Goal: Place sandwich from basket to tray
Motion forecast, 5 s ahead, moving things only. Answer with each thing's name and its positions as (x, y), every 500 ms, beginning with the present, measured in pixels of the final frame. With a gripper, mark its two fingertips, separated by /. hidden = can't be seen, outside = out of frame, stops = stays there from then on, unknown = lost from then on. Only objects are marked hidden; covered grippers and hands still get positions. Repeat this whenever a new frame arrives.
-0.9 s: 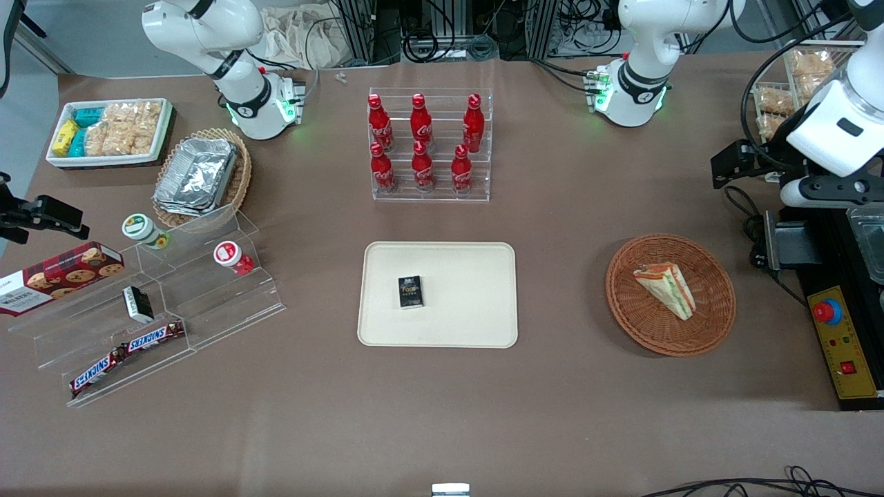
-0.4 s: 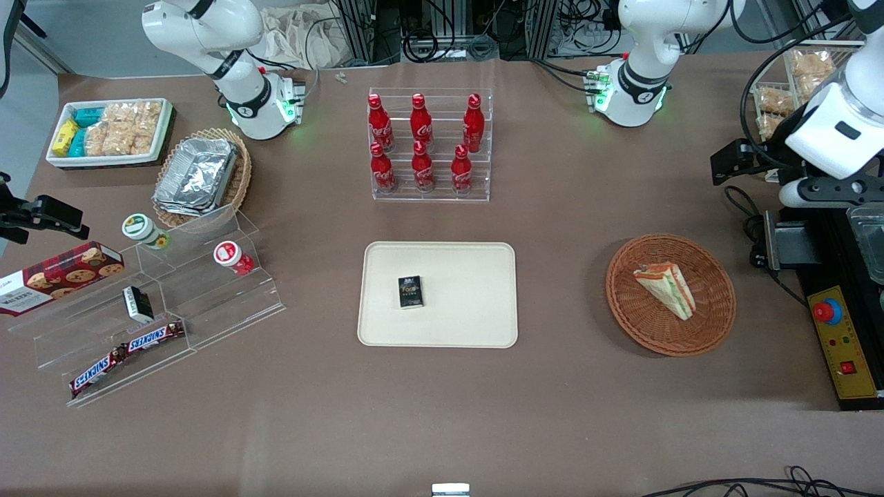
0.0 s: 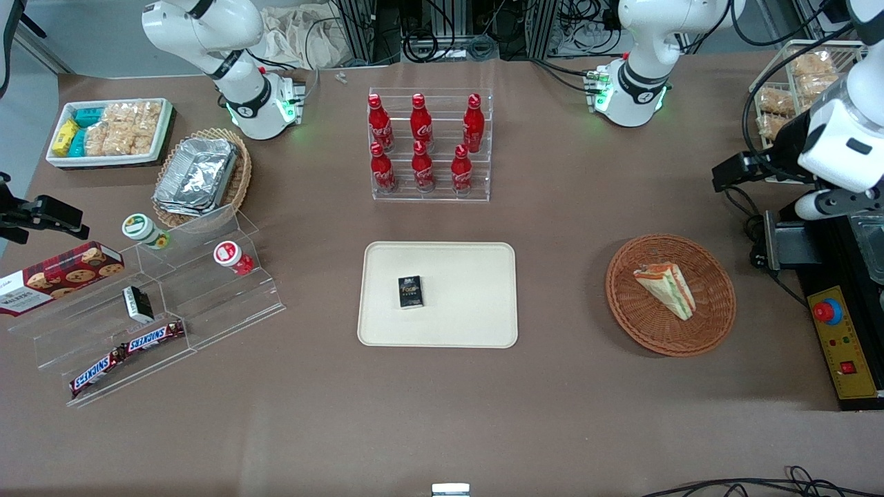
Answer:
wrapped triangular sandwich: (667, 289) (667, 289) (667, 289) (667, 289) (667, 289) (667, 289) (668, 288) (680, 285) (684, 258) (606, 258) (532, 271)
gripper: (719, 196)/(774, 185) (711, 232)/(755, 211) (694, 265)/(728, 241) (678, 278)/(706, 255) (665, 291)/(690, 268) (658, 296)/(683, 273) (658, 295)/(676, 279) (673, 291)/(682, 282) (683, 253)/(691, 249) (604, 239)/(614, 239) (523, 255)/(532, 256)

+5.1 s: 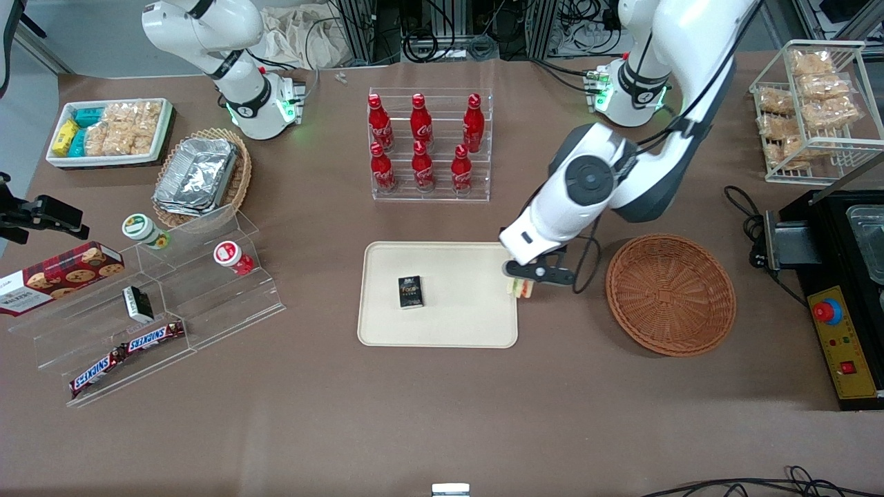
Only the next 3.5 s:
wrapped triangular sandwich: (521, 273) (498, 295) stops
gripper: (516, 256)/(525, 257) (491, 286)/(499, 287) (490, 292)/(498, 293) (483, 295)/(509, 296) (508, 287)/(553, 285) (591, 258)/(643, 256) (681, 208)/(739, 205) (728, 176)/(787, 170)

